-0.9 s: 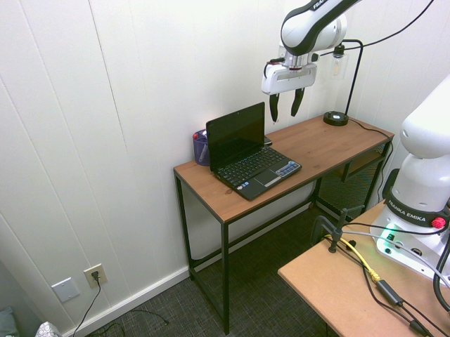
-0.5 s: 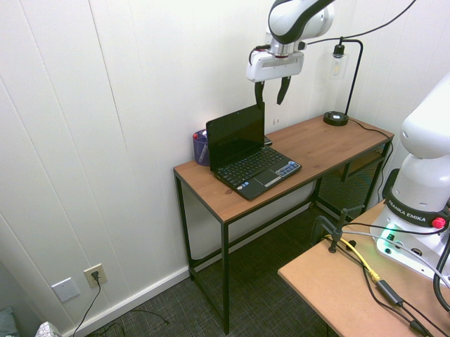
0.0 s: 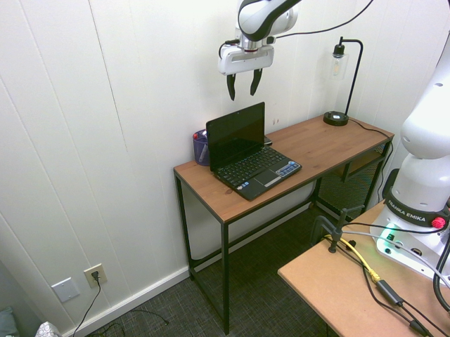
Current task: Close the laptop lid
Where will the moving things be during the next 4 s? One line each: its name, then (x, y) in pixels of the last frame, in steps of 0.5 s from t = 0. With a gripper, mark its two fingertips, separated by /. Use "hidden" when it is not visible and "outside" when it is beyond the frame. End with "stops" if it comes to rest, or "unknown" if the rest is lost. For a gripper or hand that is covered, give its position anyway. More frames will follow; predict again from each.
black laptop lid: (236, 135) (236, 135) (236, 135) (236, 135) (236, 135) (243, 139) (255, 154) (257, 163) (258, 165)
white robot gripper with black fingers: (233, 100)/(252, 95) (223, 110)/(241, 105) (225, 113)/(237, 110) (229, 115)/(233, 114) (233, 117)/(235, 116) (246, 125)/(248, 124) (268, 147)/(270, 146) (280, 160)/(282, 159) (284, 162)/(286, 161)

